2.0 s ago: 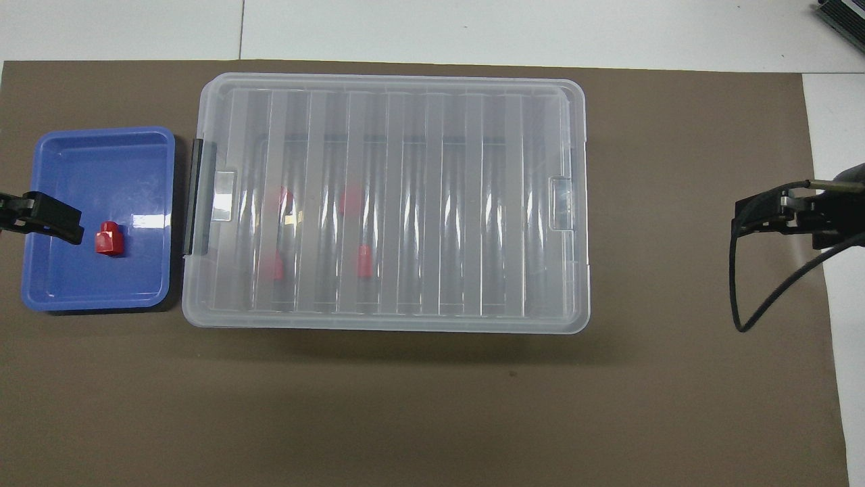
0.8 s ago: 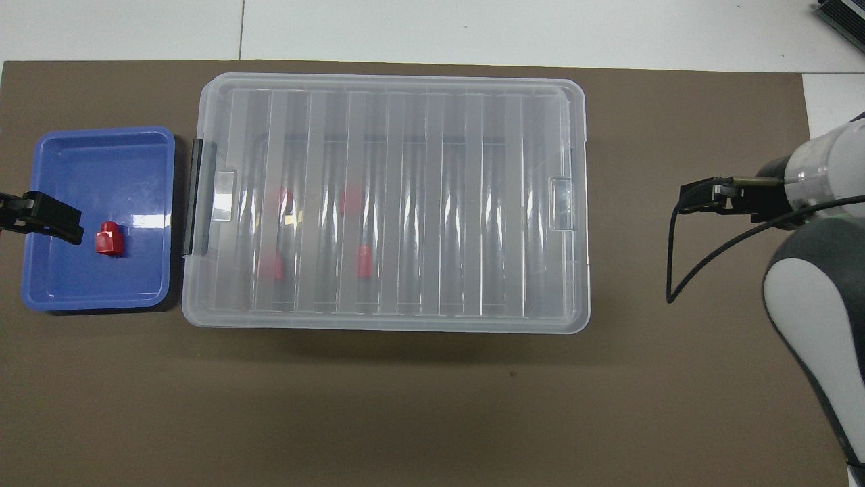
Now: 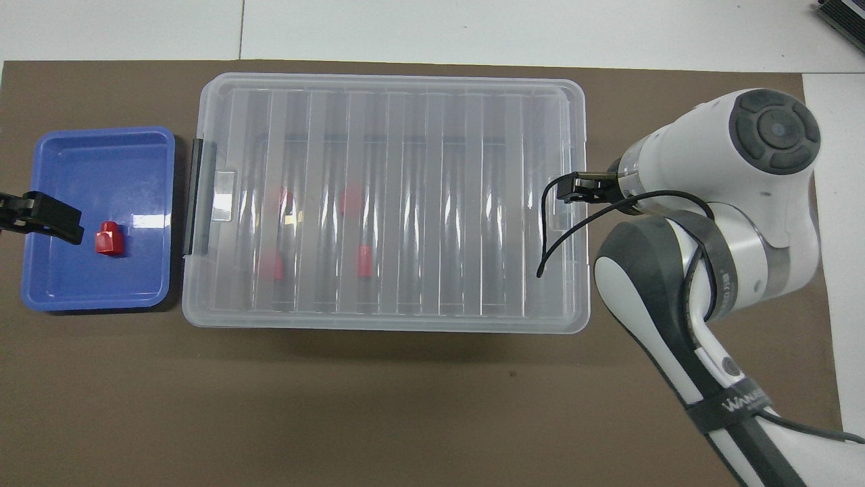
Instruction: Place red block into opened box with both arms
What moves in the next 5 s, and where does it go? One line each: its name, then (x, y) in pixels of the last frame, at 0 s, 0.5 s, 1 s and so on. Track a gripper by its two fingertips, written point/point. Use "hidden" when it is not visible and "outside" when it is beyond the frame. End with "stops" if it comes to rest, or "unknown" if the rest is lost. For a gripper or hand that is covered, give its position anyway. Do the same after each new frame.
clear ribbed plastic lid: (389, 203) (392, 203) (421, 203) (470, 203) (506, 205) (534, 206) (543, 206) stops
robot's left gripper: (72, 234)/outside (72, 234)/outside (72, 234)/outside (72, 234)/outside (72, 234)/outside (62, 215)/outside (60, 203)/outside (99, 216)/(43, 224) (123, 226)/(71, 231) (125, 234)/(75, 236) (129, 237)/(83, 239)
robot's right gripper: (622, 201)/(570, 196) (625, 209)/(573, 206) (656, 201)/(605, 207) (703, 191)/(653, 206) (735, 187)/(689, 211) (751, 187)/(710, 216) (759, 188)/(718, 218) (764, 211)/(711, 229) (768, 228)/(701, 228) (817, 228)/(739, 218) (815, 236)/(737, 224)

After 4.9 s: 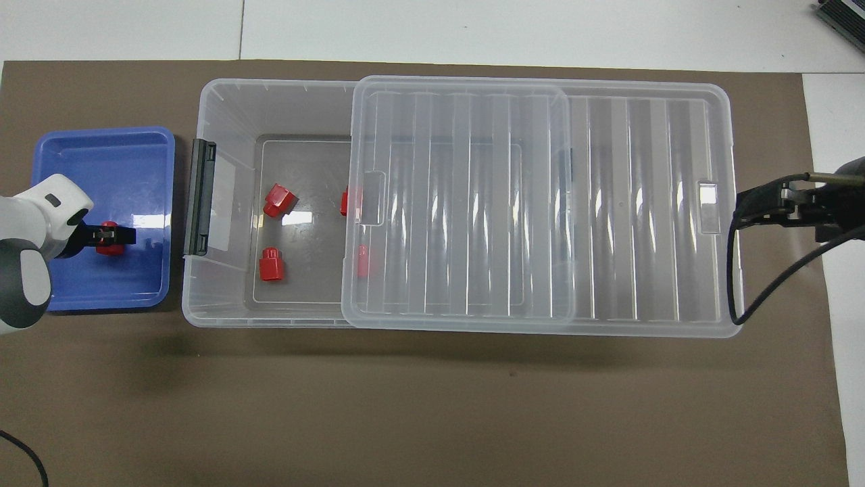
red block: (110, 239) (110, 239) (111, 238) (58, 222) (181, 205) (255, 213) (288, 233) (312, 237) stops
robot's left gripper: (128, 236)/(81, 238) (131, 238)/(86, 240) (121, 239)/(103, 239) (66, 218)/(43, 221) (200, 194)/(179, 204) (262, 203)/(244, 213) (297, 227)/(279, 235) (321, 230)/(305, 237) stops
robot's right gripper: (817, 233)/(739, 221) (814, 238)/(737, 226) (812, 233)/(735, 221) (816, 233)/(739, 221) (816, 233)/(739, 221) (816, 233)/(739, 221) (816, 233)/(739, 221) (818, 233)/(740, 221) (819, 233)/(741, 221) (822, 234)/(744, 221) (835, 230)/(757, 216)

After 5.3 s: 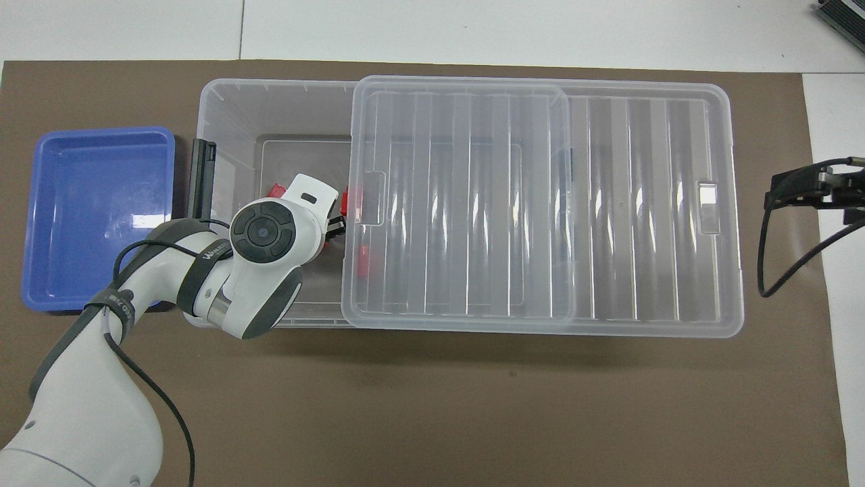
clear ribbed plastic lid: (543, 206) (543, 206) (543, 206) (543, 206) (543, 206) (528, 206) (492, 205) (438, 204) (404, 203) (393, 203) (391, 203)
robot's left gripper: (327, 230)/(297, 240) (325, 220)/(284, 235) (310, 207)/(266, 224) (258, 176)/(202, 202) (129, 173)/(55, 193) (111, 199)/(34, 208) (111, 203)/(33, 212) (104, 204)/(24, 214) (115, 216)/(38, 223) (103, 216)/(24, 221) (103, 216)/(23, 221)
robot's right gripper: (845, 215)/(771, 202) (843, 204)/(779, 194) (794, 193)/(772, 189) (771, 200)/(770, 200) (761, 200)/(760, 200) (737, 200)/(737, 200) (689, 205)/(688, 205) (632, 211)/(632, 212) (601, 218)/(600, 218) (595, 219)/(594, 220) (593, 220)/(593, 220)

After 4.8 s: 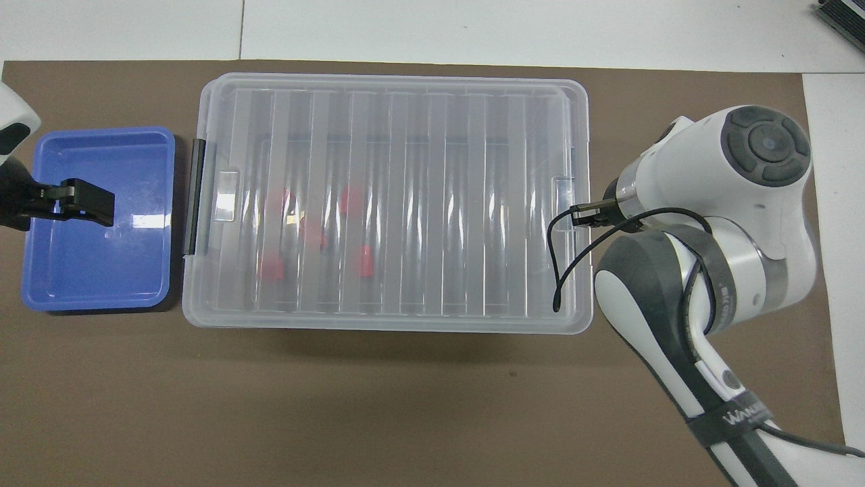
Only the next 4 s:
robot's left gripper: (103, 216)/(24, 221) (100, 216)/(21, 222) (99, 216)/(20, 222) (99, 216)/(20, 222) (99, 216)/(20, 222) (99, 216)/(20, 222) (99, 216)/(20, 222) (100, 218)/(21, 223) (117, 217)/(41, 224)
robot's right gripper: (594, 220)/(594, 220) (592, 220)/(591, 220) (590, 221)/(589, 221) (604, 215)/(604, 215) (705, 217)/(681, 213) (770, 222)/(700, 209) (791, 223)/(717, 216) (796, 232)/(722, 230) (794, 234)/(719, 232)

